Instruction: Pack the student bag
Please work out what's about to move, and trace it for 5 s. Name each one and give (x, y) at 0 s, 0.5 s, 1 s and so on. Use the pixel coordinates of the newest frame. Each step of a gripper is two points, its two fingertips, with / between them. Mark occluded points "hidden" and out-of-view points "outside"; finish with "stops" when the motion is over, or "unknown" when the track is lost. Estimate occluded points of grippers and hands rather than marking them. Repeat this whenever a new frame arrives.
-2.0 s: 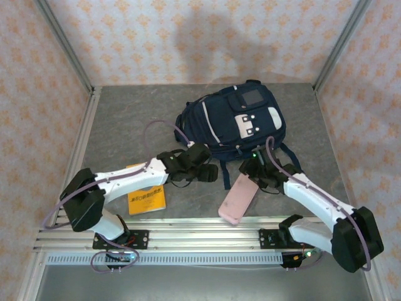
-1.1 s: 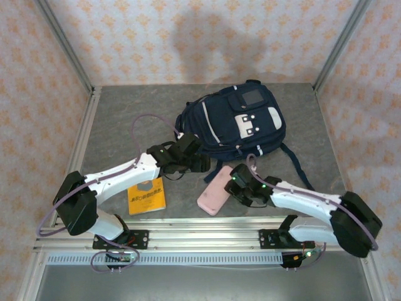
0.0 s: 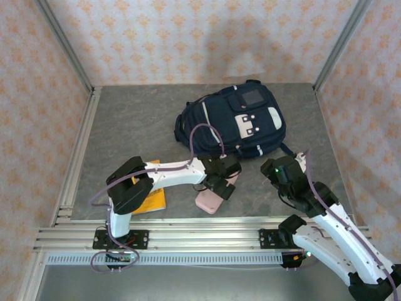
pink pencil case: (217, 190) (218, 190) (218, 181) (215, 176) (210, 177) (212, 177) (214, 173) (223, 163) (226, 149) (225, 141) (224, 139)
robot's left gripper: (207, 178)/(226, 191) (209, 183)/(227, 197) (210, 181)/(226, 194) (205, 169)/(221, 184) (203, 170)/(218, 186) (206, 170)/(221, 186) (204, 167)/(222, 184) (188, 153)/(210, 155) (189, 156)/(201, 143) (202, 145)/(205, 133) (210, 146)/(211, 138)
robot's right gripper: (267, 165)/(279, 176) (264, 170)/(276, 180) (262, 168)/(275, 177) (238, 160)/(253, 168) (222, 157)/(229, 165) (223, 159)/(226, 163) (227, 157)/(229, 161) (240, 150)/(242, 153) (246, 139)/(246, 143) (246, 133)/(245, 137) (246, 131)/(245, 135)

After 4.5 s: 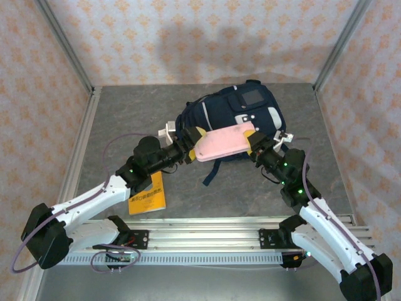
pink pencil case: (225, 141) (224, 139) (224, 138) (212, 139) (165, 134) (148, 134) (137, 134) (156, 132) (185, 127) (199, 125) hidden
robot's left gripper: (201, 145)/(205, 133) (210, 146)/(211, 138) (209, 145)/(211, 141) (197, 143)/(199, 139) (153, 140)/(157, 136) (128, 139)/(134, 135) (129, 138)/(135, 135) (149, 138)/(156, 135) (176, 128)/(180, 124) (198, 126)/(201, 121) (234, 126)/(238, 120)
robot's right gripper: (246, 133)/(245, 137) (246, 131)/(245, 135) (246, 131)/(245, 135) (250, 135)/(253, 145) (234, 136)/(247, 143) (199, 128)/(217, 125) (204, 130)/(207, 128) (222, 116)/(222, 116) (227, 114)/(227, 115) (223, 108)/(223, 108) (221, 106)/(221, 106)

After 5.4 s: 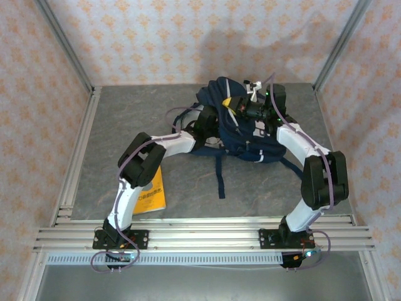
navy blue backpack: (237, 123) (238, 126) (242, 131) (246, 133) stops
yellow book: (145, 187) (145, 187) (145, 187) (148, 186) (160, 182) (170, 179) (170, 179) (176, 180) stops
robot's left gripper: (233, 128)/(245, 117) (208, 138)/(223, 127) (164, 139)/(182, 128) (141, 175)/(159, 163) (171, 170)/(185, 157) (150, 170)/(166, 158) (149, 183)/(165, 172) (160, 184)/(176, 174) (161, 184)/(177, 175) (159, 187)/(175, 179) (159, 187)/(175, 178)
robot's right gripper: (224, 104)/(224, 104) (228, 111)/(228, 111) (230, 117)/(231, 117) (223, 123)/(230, 123) (209, 156)/(212, 156) (200, 169)/(204, 169) (194, 173)/(200, 175) (194, 174)/(201, 176) (193, 176)/(201, 178) (191, 176)/(198, 178) (186, 177)/(193, 179)

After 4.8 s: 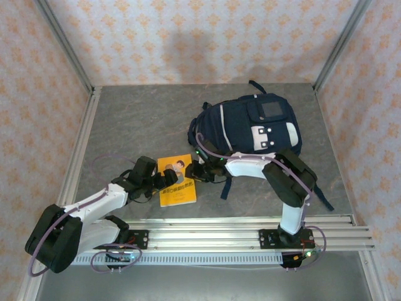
yellow book: (177, 180) (176, 180) (175, 179) (180, 178) (181, 161) (182, 155) (182, 155) (180, 154) (180, 154) (185, 151) (192, 145)
robot's left gripper: (159, 187)/(175, 179) (159, 187)/(175, 178) (159, 187)/(175, 178) (157, 182)/(174, 174) (163, 176)/(176, 165) (172, 163)/(176, 158) (173, 160)/(174, 158) (171, 159)/(172, 158) (171, 159)/(172, 158) (169, 163)/(174, 153) (172, 164)/(176, 153)
robot's right gripper: (187, 176)/(194, 177) (186, 176)/(192, 178) (181, 175)/(186, 177) (187, 175)/(188, 175) (193, 156)/(195, 157) (194, 153)/(195, 154) (197, 148)/(205, 154) (194, 146)/(200, 155) (185, 140)/(186, 147) (198, 142)/(198, 144) (213, 134)/(213, 136)

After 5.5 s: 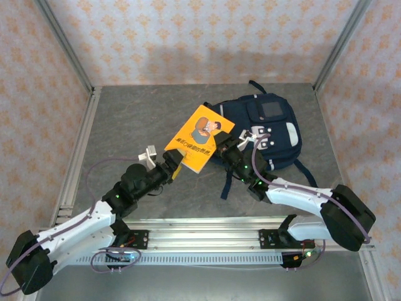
navy blue backpack: (247, 133) (247, 133) (247, 133) (247, 133) (247, 133) (247, 133) (245, 136) (241, 141) (242, 145) stops
yellow book: (200, 139) (201, 142) (198, 144) (180, 146) (166, 155) (163, 158) (164, 158) (167, 156) (190, 142) (209, 141) hidden
robot's left gripper: (180, 164)/(185, 152) (189, 155)/(192, 150) (190, 154)/(191, 152) (168, 152)/(170, 150) (158, 161)/(161, 160) (155, 163)/(158, 162) (154, 163)/(157, 162) (160, 160)/(163, 159) (181, 147)/(182, 145) (203, 146)/(205, 144) (226, 147)/(228, 146)
robot's right gripper: (214, 131)/(214, 133) (213, 136)/(213, 137) (215, 139)/(215, 141) (232, 138)/(240, 144) (211, 131)/(232, 130) (212, 134)/(229, 129) (218, 134)/(218, 133) (231, 138)/(231, 138) (237, 134)/(237, 134) stops

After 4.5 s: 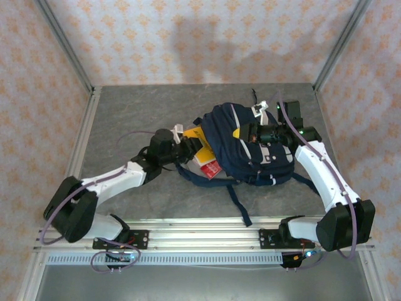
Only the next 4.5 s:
navy blue backpack: (241, 146) (241, 146) (241, 145) (241, 147) (249, 145) (257, 145) (257, 145) (257, 145) stops
robot's left gripper: (203, 146)/(204, 144) (226, 148)/(227, 146) (227, 150)/(239, 141) (196, 156)/(209, 148) (193, 166)/(204, 164) (214, 174)/(226, 177) (192, 166)/(204, 167) (189, 172)/(201, 173) (207, 175)/(219, 179) (228, 173)/(240, 181)
robot's right gripper: (235, 134)/(235, 134) (235, 134)/(235, 134) (235, 132)/(235, 132) (230, 134)/(230, 134) (227, 134)/(227, 134) (228, 129)/(234, 132) (234, 135)/(244, 138) (232, 148)/(232, 148) (238, 135)/(238, 135) (240, 133)/(240, 133)

